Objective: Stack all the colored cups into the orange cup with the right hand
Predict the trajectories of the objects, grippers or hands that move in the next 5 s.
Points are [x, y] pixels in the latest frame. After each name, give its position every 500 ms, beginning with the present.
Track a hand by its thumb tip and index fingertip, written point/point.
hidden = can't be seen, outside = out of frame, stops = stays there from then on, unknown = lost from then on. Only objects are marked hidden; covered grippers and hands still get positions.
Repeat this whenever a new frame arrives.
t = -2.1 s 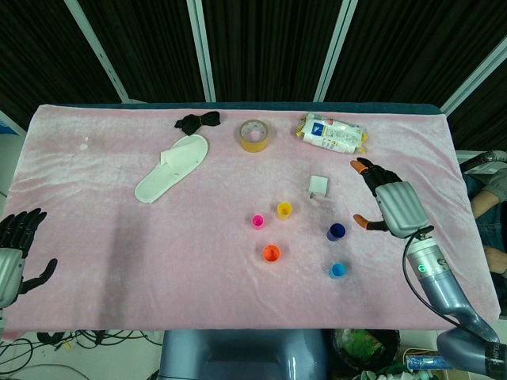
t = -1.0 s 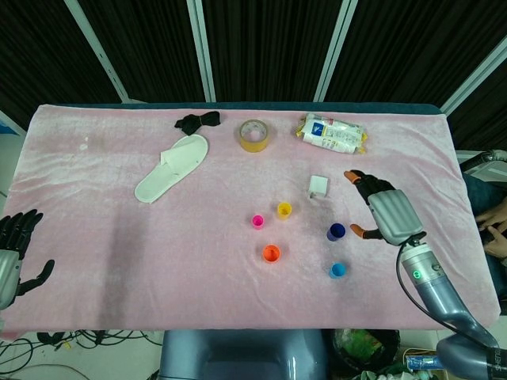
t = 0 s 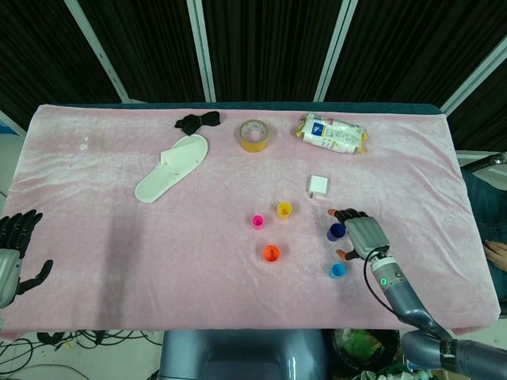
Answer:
dark blue cup: [336, 232] [336, 232] [333, 231] [321, 228] [288, 238] [276, 247] [276, 251] stops
right robot hand: [337, 251]/[329, 211] [336, 244]/[330, 216] [332, 240]/[329, 221] [320, 238]/[317, 219] [288, 249]/[282, 229] [277, 258]/[270, 239] [276, 260]/[269, 242] [274, 261]/[267, 243] [285, 259]/[272, 225] [289, 227]/[278, 192] [286, 221]/[277, 191]

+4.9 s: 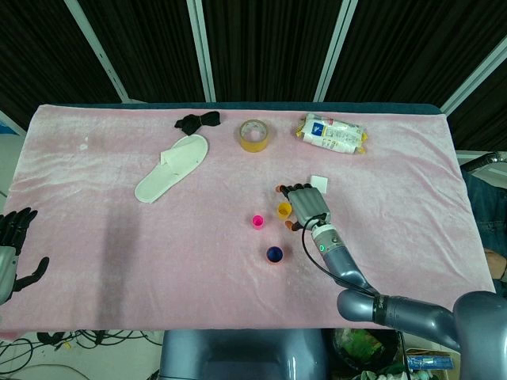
yellow cup: [284, 211] [284, 211] [281, 208] [281, 218] [276, 242] [273, 251] [276, 252] [279, 254] [276, 254] stops
right robot hand: [286, 222]/[276, 189] [285, 218]/[280, 198] [283, 215]/[278, 199] [283, 226]/[278, 209] [279, 251]/[272, 232] [276, 259]/[269, 242] [280, 260]/[272, 244] [284, 262]/[275, 242] [307, 265]/[296, 234] [331, 287]/[321, 252] [337, 287]/[330, 260]

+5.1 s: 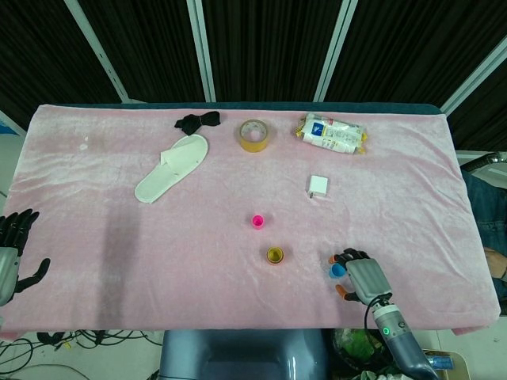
light blue cup: [337, 271] [335, 274] [321, 258] [286, 245] [276, 249] stops
right robot hand: [337, 286]/[330, 260] [332, 283]/[330, 267] [318, 266]/[315, 250] [285, 254]/[279, 238] [276, 258]/[269, 242] [274, 263]/[265, 241] [274, 258]/[260, 226] [269, 241]/[257, 205] [260, 233]/[250, 201] [255, 232]/[247, 207] [256, 232]/[250, 212]

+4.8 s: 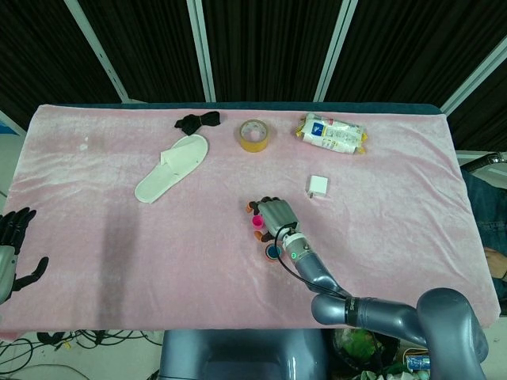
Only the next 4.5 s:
pink cup: [257, 222] [258, 223] [259, 221] [267, 216] [280, 241] [279, 248] [276, 250] stops
right robot hand: [256, 232]/[249, 210] [256, 231]/[251, 215] [255, 228]/[252, 217] [263, 223]/[260, 211] [276, 248]/[272, 236] [276, 256]/[271, 243] [273, 258]/[268, 245] [271, 258]/[265, 243] [275, 256]/[266, 235] [328, 242]/[324, 206]

